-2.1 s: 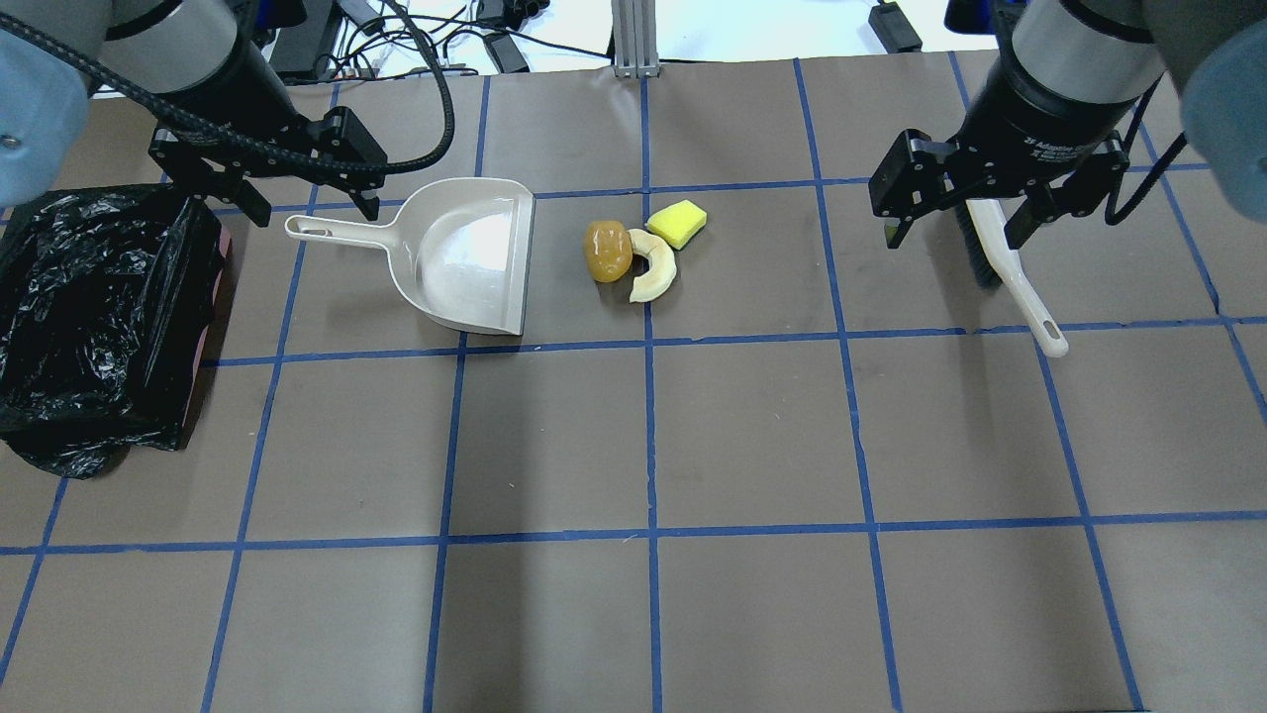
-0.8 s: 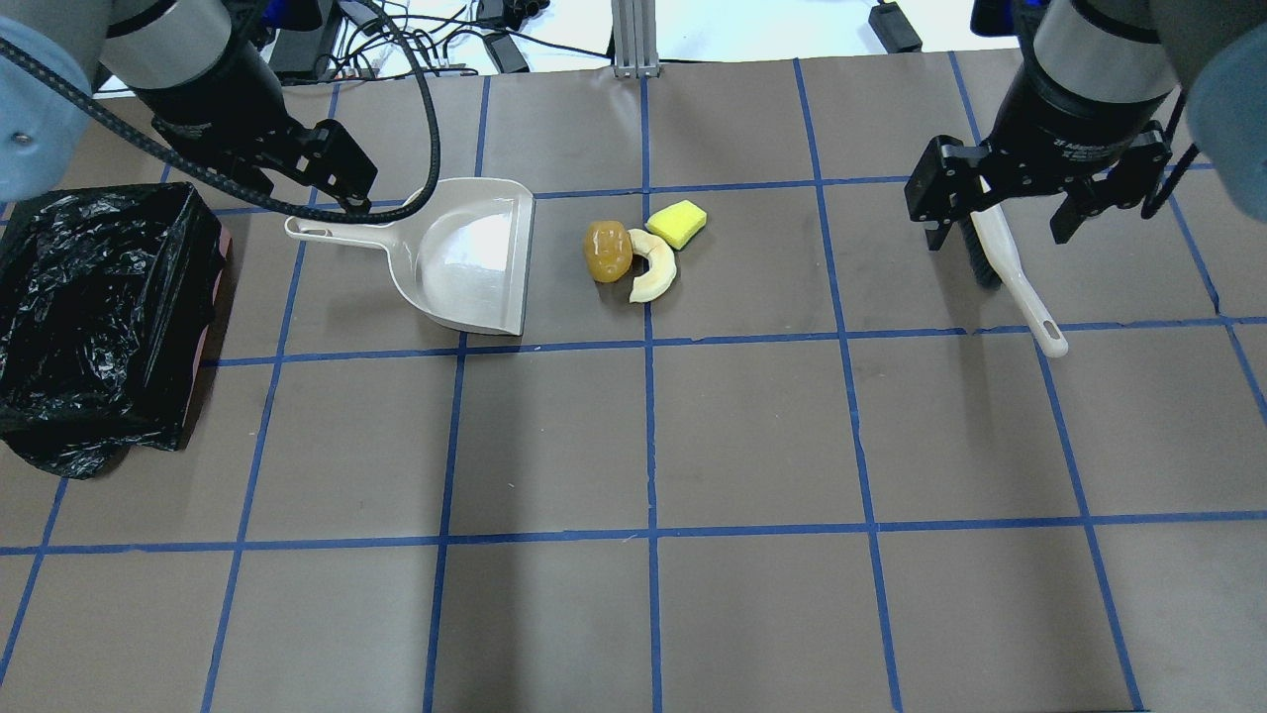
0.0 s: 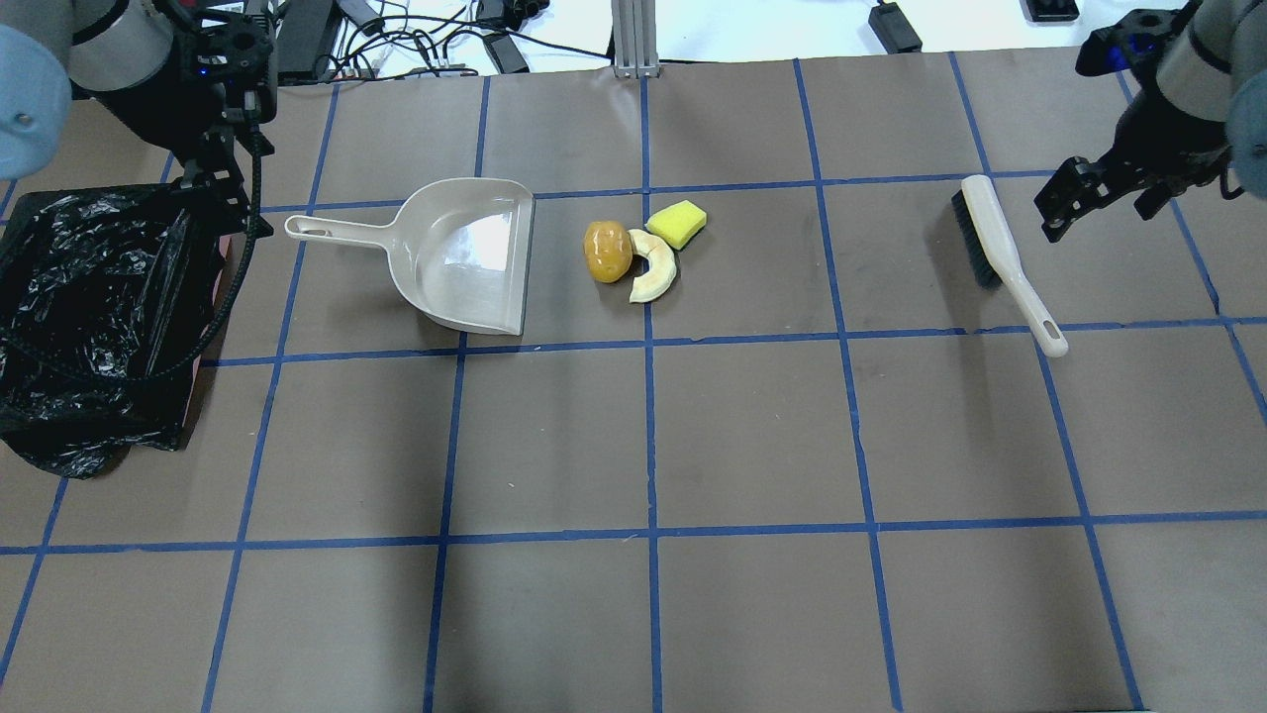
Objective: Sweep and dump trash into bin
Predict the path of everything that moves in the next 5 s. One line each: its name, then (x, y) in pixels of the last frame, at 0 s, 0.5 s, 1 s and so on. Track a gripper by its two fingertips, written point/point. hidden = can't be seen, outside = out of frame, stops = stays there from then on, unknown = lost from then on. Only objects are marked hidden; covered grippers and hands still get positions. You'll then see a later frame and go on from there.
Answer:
white hand brush with black bristles: (1004, 257) (1004, 257) (1004, 257) (1004, 257) (1004, 257) (1004, 257) (1000, 257) (986, 245) (929, 233) (839, 229) (766, 232)
robot's left gripper: (273, 156)/(268, 231) (297, 166)/(280, 232) (317, 188)/(302, 248) (333, 199)/(320, 256) (341, 208)/(329, 264) (342, 220)/(330, 270) (339, 236)/(334, 255) (331, 229)/(325, 249) (326, 228)/(320, 248) (338, 220)/(332, 239) (347, 219)/(343, 239)
robot's right gripper: (1045, 239)/(1129, 218) (1012, 278)/(1082, 261) (1004, 302)/(1073, 289) (1009, 312)/(1079, 306) (1005, 325)/(1067, 321) (1010, 333)/(1055, 330) (1021, 335)/(1041, 333) (1013, 324)/(1034, 323) (941, 301)/(961, 302) (837, 298)/(857, 300) (760, 304)/(780, 305)

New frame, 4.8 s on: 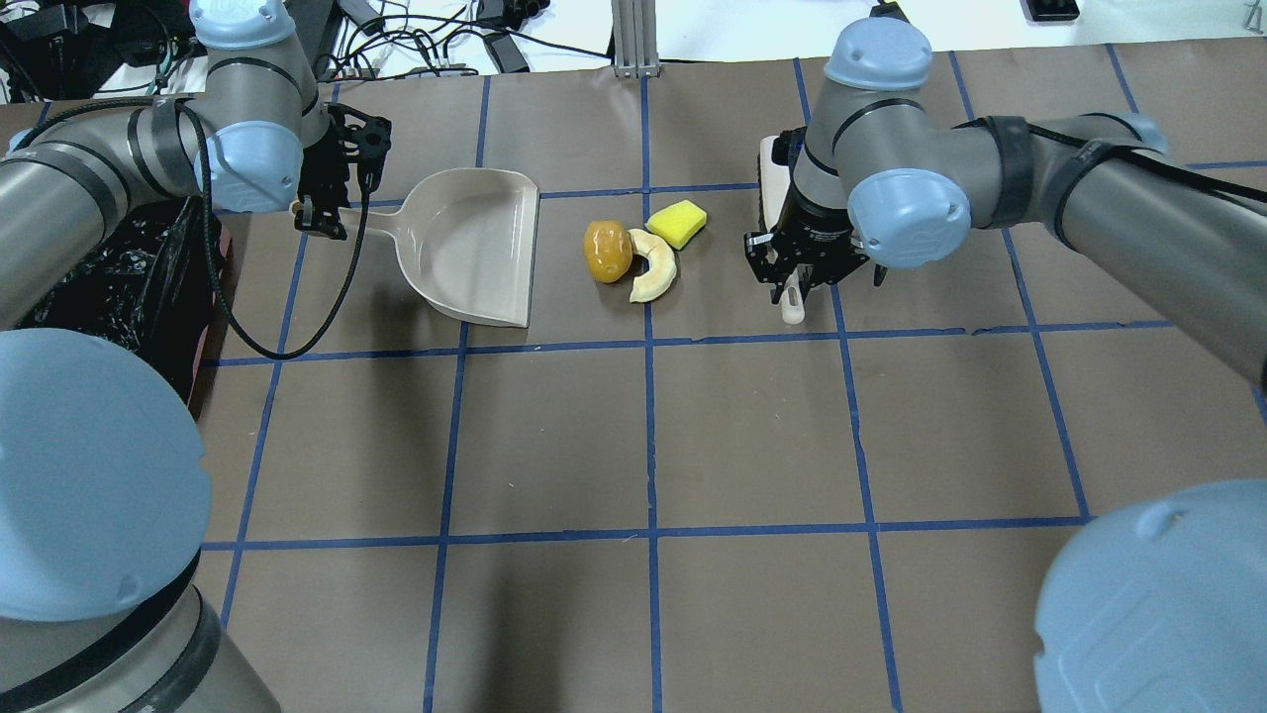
beige dustpan: (449, 242) (450, 240) (451, 238) (451, 238) (451, 238) (451, 238) (449, 239) (446, 240) (443, 242) (403, 227) (301, 208)
white hand brush with black bristles: (778, 226) (740, 246) (703, 265) (644, 267) (581, 259) (548, 245) (535, 226) (528, 205) (521, 184) (661, 151) (851, 166)
orange-brown toy potato: (608, 250) (608, 250) (608, 250) (578, 267) (530, 267) (486, 278) (470, 283) (463, 285) (455, 287) (402, 275) (285, 258)
pale curved fruit slice: (655, 265) (654, 265) (653, 265) (614, 265) hidden hidden hidden hidden (473, 259) (425, 247) (317, 230)
yellow sponge piece: (677, 222) (673, 223) (670, 224) (628, 228) hidden hidden hidden hidden (489, 222) (441, 204) (341, 186)
robot's left gripper: (345, 219)/(340, 239) (348, 219)/(344, 239) (349, 220)/(345, 240) (349, 220)/(345, 240) (349, 220)/(345, 240) (349, 220)/(346, 240) (350, 219)/(346, 239) (350, 222)/(346, 242) (343, 221)/(339, 241) (297, 198)/(290, 219) (187, 169)/(175, 190)
robot's right gripper: (777, 299)/(797, 300) (730, 321)/(750, 323) (689, 338)/(709, 342) (630, 341)/(649, 346) (564, 328)/(582, 334) (518, 310)/(536, 319) (473, 293)/(491, 303) (455, 283)/(473, 294) (495, 253)/(514, 264) (643, 223)/(663, 229) (846, 241)/(868, 243)

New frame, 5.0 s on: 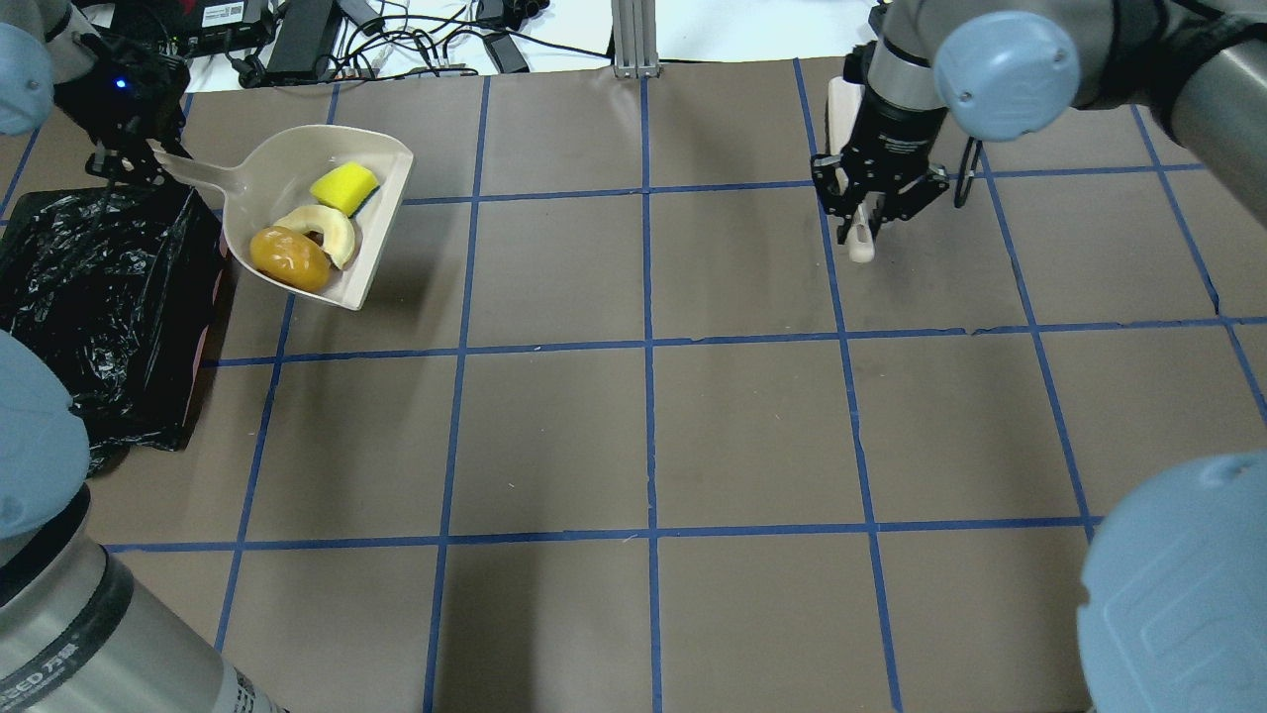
beige dustpan: (305, 208) (232, 210) (116, 240) (40, 266) (12, 271) (7, 270) (4, 263) (4, 253) (4, 242) stops
white hand brush with black bristles: (847, 164) (923, 195) (974, 233) (997, 257) (1006, 252) (1006, 250) (1002, 247) (1001, 245) (1000, 244) (1007, 248) (1010, 250)
orange-brown toy potato: (289, 257) (210, 263) (77, 294) (4, 324) hidden hidden hidden hidden hidden (85, 386) (87, 385)
pale curved fruit slice: (321, 230) (247, 232) (126, 264) (44, 288) (17, 293) (10, 295) (0, 297) (0, 288) (0, 279) (68, 327) (92, 357)
yellow sponge piece: (344, 186) (276, 188) (163, 220) (88, 250) (58, 253) (45, 255) (24, 256) (26, 248) (28, 240) (83, 286) (120, 308)
robot's left gripper: (193, 171)/(182, 191) (68, 164)/(51, 185) outside outside outside outside outside outside outside outside outside
robot's right gripper: (837, 238)/(859, 240) (954, 283)/(976, 285) (1003, 316)/(1024, 317) (1020, 332)/(1041, 332) (1027, 325)/(1048, 324) (1023, 326)/(1044, 325) (1024, 318)/(1045, 317) (1021, 317)/(1042, 315) (1023, 317)/(1044, 316) (1017, 310)/(1079, 308) (1050, 252)/(1135, 247)

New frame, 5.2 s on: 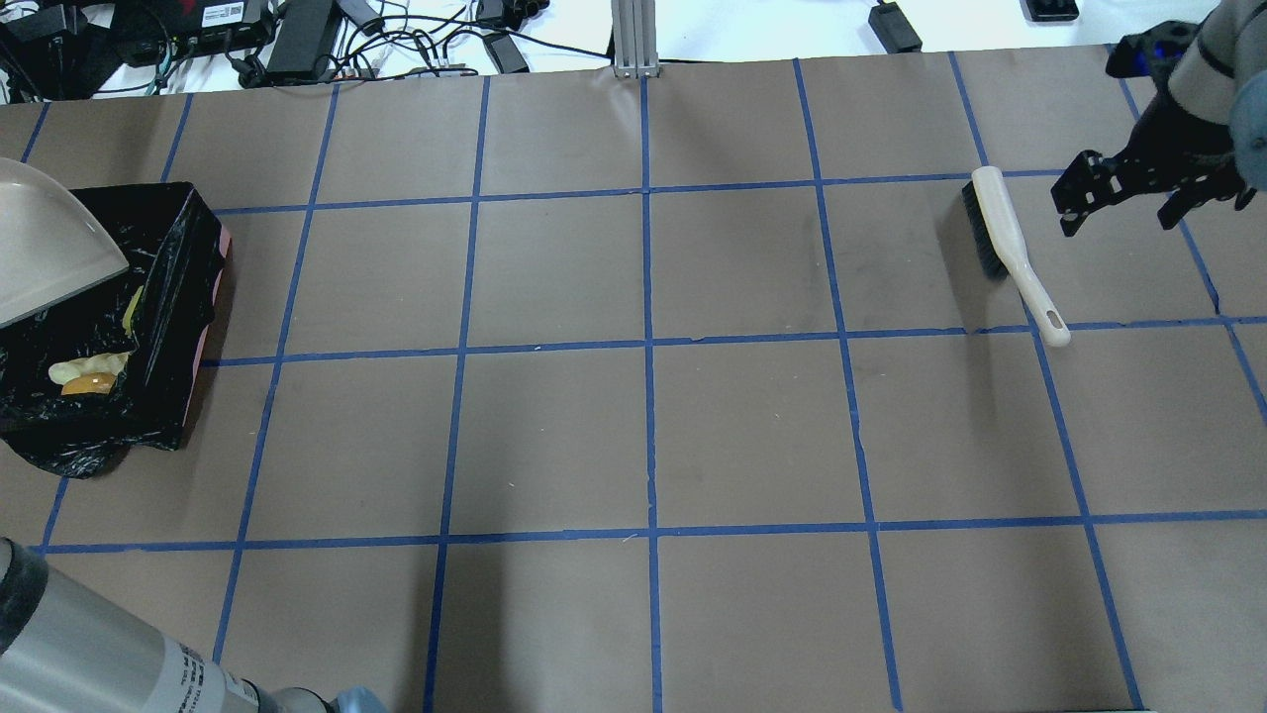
beige dustpan: (8, 242) (29, 225) (88, 196) (241, 167) (341, 158) (391, 190) (430, 232) (431, 234) (433, 235) stops
robot's left gripper: outside outside outside (122, 83)/(107, 106) (216, 122)/(209, 145) (299, 176)/(291, 196) (322, 199)/(314, 218) (327, 204)/(319, 223) (328, 206)/(321, 225) (331, 208)/(323, 231) (323, 183)/(310, 220)
robot's right gripper: (1080, 216)/(1176, 209) (1031, 190)/(1136, 183) (914, 210)/(1013, 196) (889, 210)/(985, 197) (875, 238)/(972, 231) (880, 251)/(978, 244) (888, 255)/(988, 247) (887, 252)/(989, 252) (888, 252)/(990, 252) (894, 254)/(997, 252) (912, 258)/(1017, 252)

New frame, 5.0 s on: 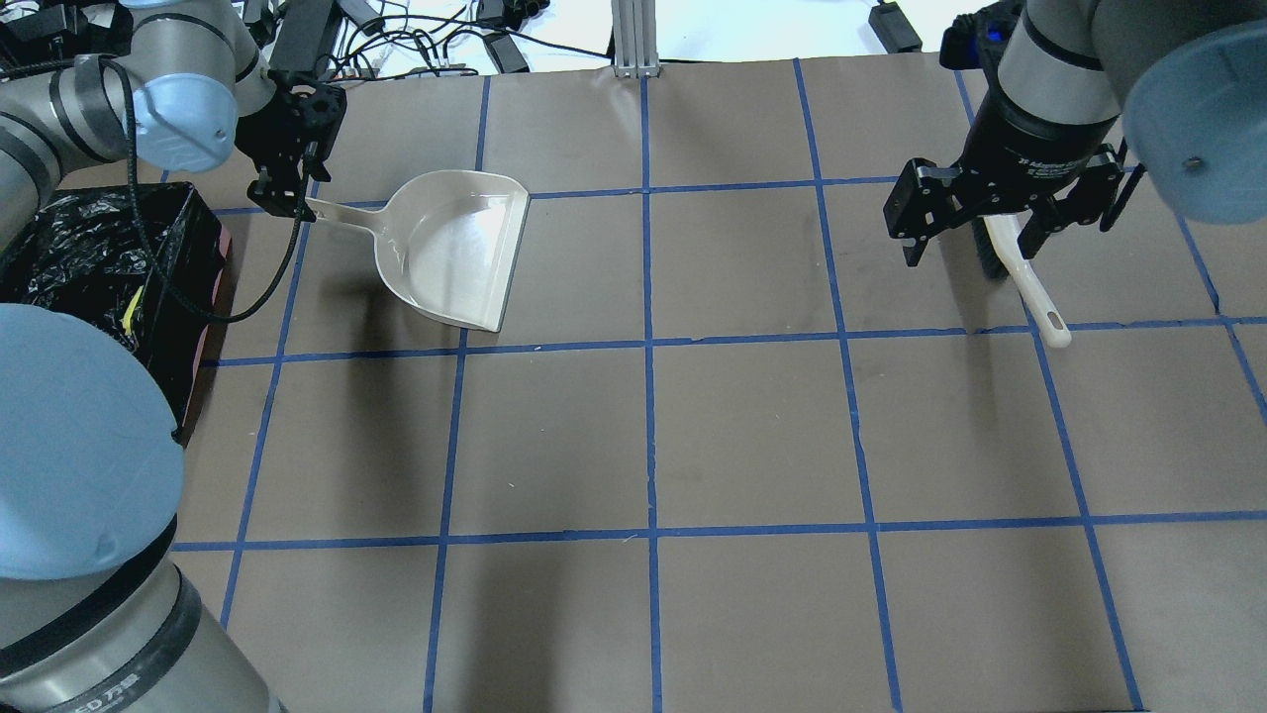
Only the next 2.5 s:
robot's left gripper: (324, 185)/(311, 222) (325, 149)/(319, 193) (318, 131)/(335, 181) (313, 140)/(371, 185) (294, 164)/(377, 182) (270, 177)/(364, 180)

